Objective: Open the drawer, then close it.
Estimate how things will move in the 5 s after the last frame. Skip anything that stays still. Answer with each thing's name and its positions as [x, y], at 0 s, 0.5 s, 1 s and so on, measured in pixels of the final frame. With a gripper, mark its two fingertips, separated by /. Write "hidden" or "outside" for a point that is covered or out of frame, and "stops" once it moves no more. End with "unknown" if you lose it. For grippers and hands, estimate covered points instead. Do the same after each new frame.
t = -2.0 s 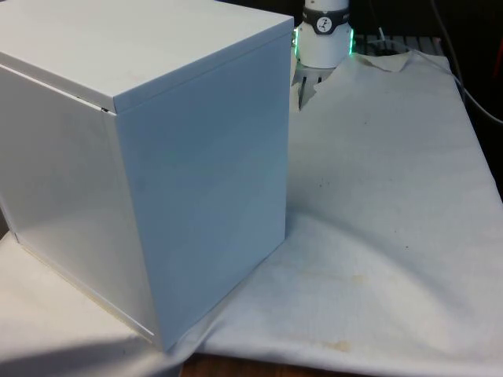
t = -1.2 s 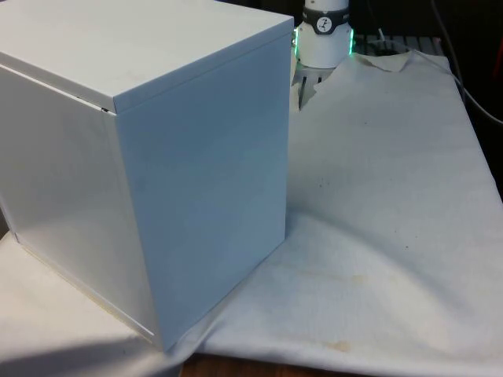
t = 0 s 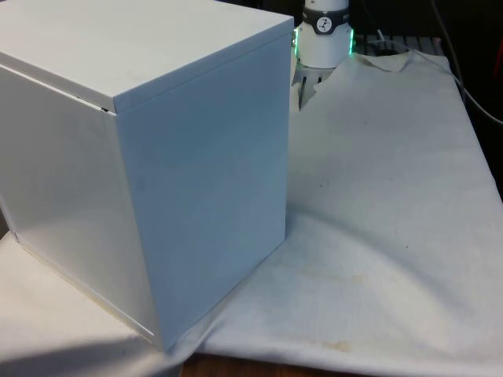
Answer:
white drawer: hidden hidden hidden hidden hidden [181, 46] [194, 42] [215, 34] [232, 29] [242, 25] [245, 25]

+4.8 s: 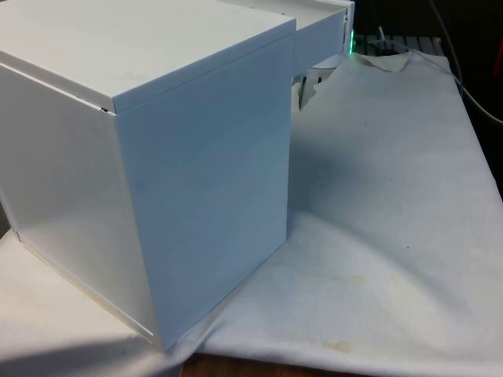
white drawer: [244, 24] [247, 26] [245, 46] stops
black robot gripper: outside outside outside outside [296, 23]/[317, 28] [294, 26]/[313, 31] [291, 29]/[308, 34] [288, 31]/[304, 36] [284, 32]/[299, 37] [280, 30]/[294, 35] [278, 29]/[293, 34]

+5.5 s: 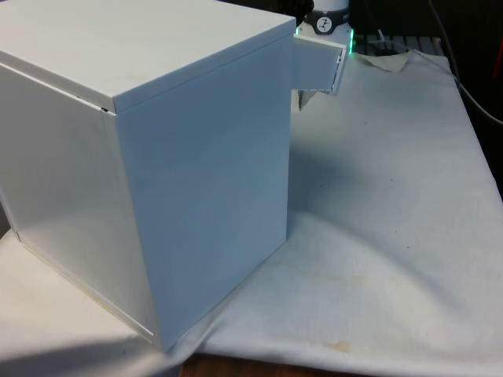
white drawer: [245, 46] [242, 45] [237, 44] [231, 44] [224, 43] [212, 45] [196, 48] [179, 50] hidden hidden hidden
black robot gripper: [276, 27]/[291, 32] [274, 26]/[289, 31] [271, 24]/[286, 29] [267, 22]/[283, 27] [262, 20]/[278, 25] [254, 19]/[270, 23] [244, 18]/[260, 23] [234, 17]/[250, 22] [228, 18]/[243, 23] [224, 19]/[240, 23] [230, 18]/[245, 23]

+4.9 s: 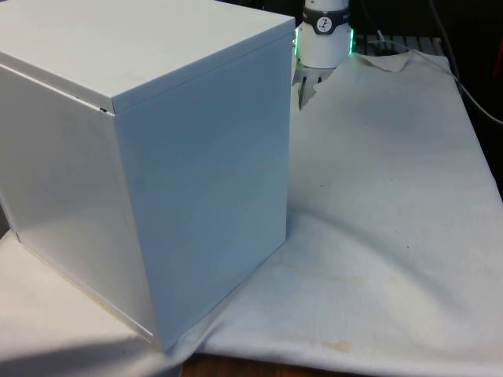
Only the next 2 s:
black robot gripper: [227, 18]/[243, 23] [240, 17]/[255, 22] [249, 18]/[264, 22] [258, 18]/[273, 23] [265, 18]/[281, 23]

